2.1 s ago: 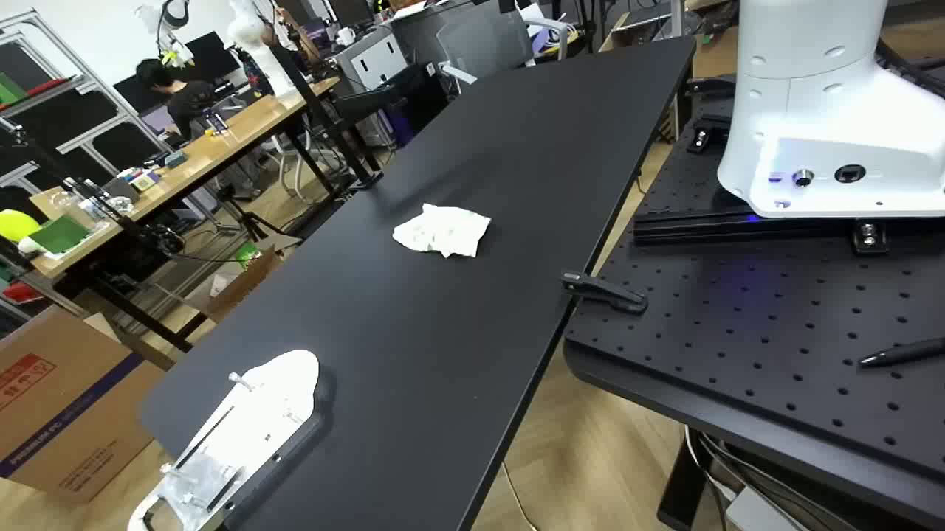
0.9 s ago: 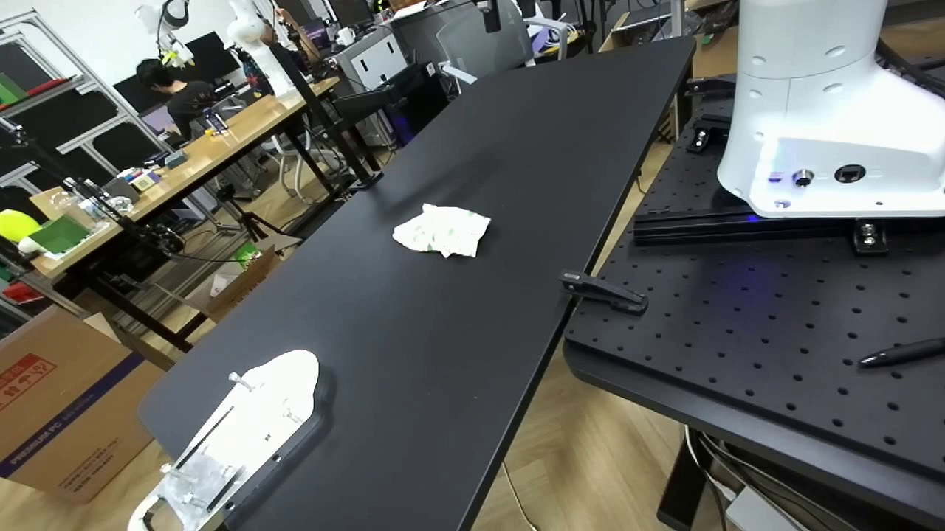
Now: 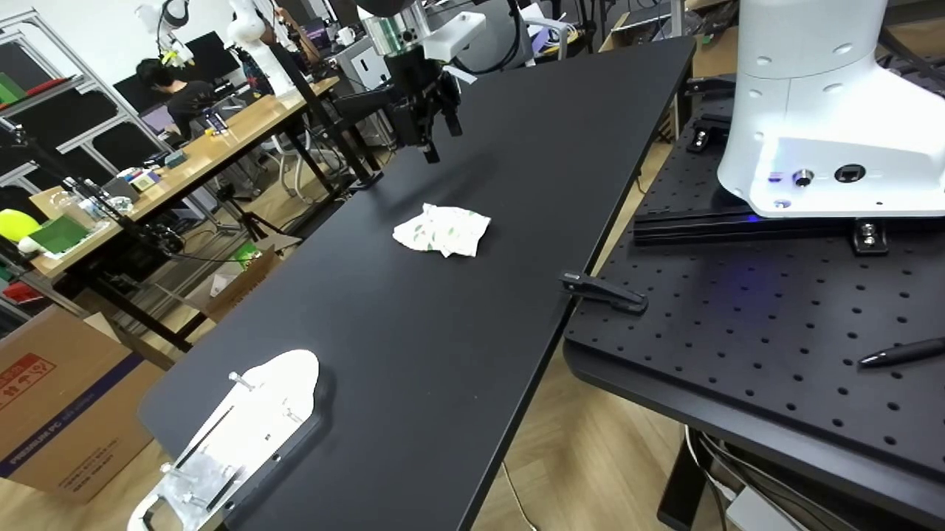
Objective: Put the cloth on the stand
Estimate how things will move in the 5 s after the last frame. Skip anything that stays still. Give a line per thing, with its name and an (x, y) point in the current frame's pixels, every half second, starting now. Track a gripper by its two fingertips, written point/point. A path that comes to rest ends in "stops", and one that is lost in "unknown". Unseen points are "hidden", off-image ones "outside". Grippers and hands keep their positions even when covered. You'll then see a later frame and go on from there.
black robot gripper: (433, 162)/(456, 134) (437, 165)/(460, 137) (430, 189)/(458, 158) (397, 243)/(434, 210) (394, 255)/(431, 223) (409, 236)/(428, 219) (420, 222)/(427, 216) (419, 222)/(434, 209) (421, 226)/(448, 205) (438, 228)/(463, 208) (452, 228)/(475, 213)

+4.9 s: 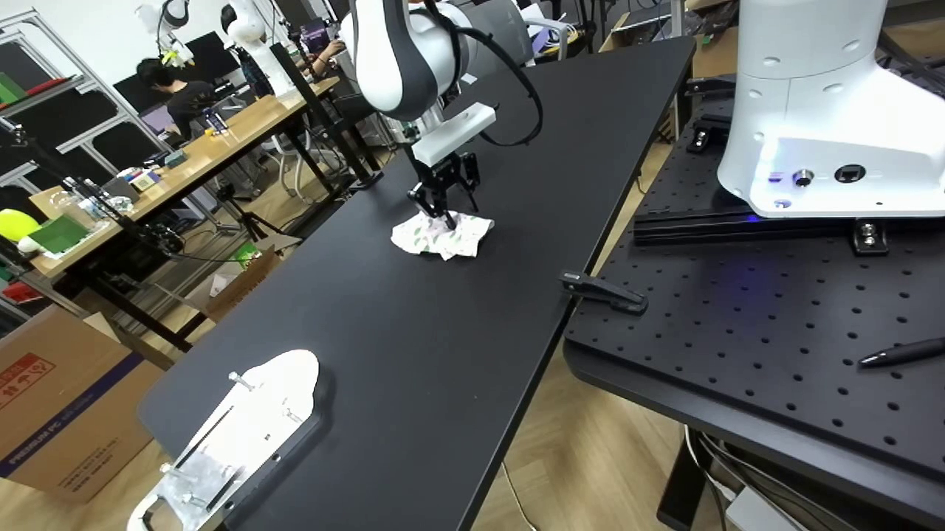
white patterned cloth: (443, 235) (443, 231) (437, 221) (404, 189) (385, 155) (369, 119) (356, 85) (358, 55) (361, 31) (379, 46) (395, 82)
black robot gripper: (452, 229)/(477, 211) (455, 226)/(459, 221) (430, 205)/(434, 201) (385, 161)/(391, 156) (361, 119)/(367, 115) (343, 78)/(349, 74) (326, 43)/(332, 38) outside outside outside (366, 44)/(371, 40)

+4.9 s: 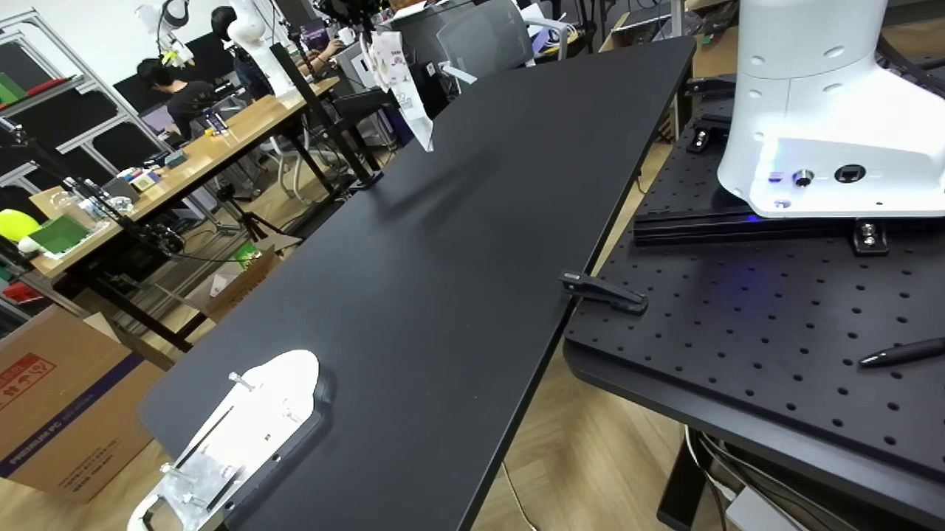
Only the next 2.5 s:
white patterned cloth: (396, 80) (388, 88) (380, 90) (385, 101) (386, 107) (391, 113)
black robot gripper: (368, 41)/(374, 37) (348, 57)/(354, 52) (336, 64)/(342, 59) (344, 80)/(351, 74) (343, 91)/(362, 78) (324, 88)/(356, 68)

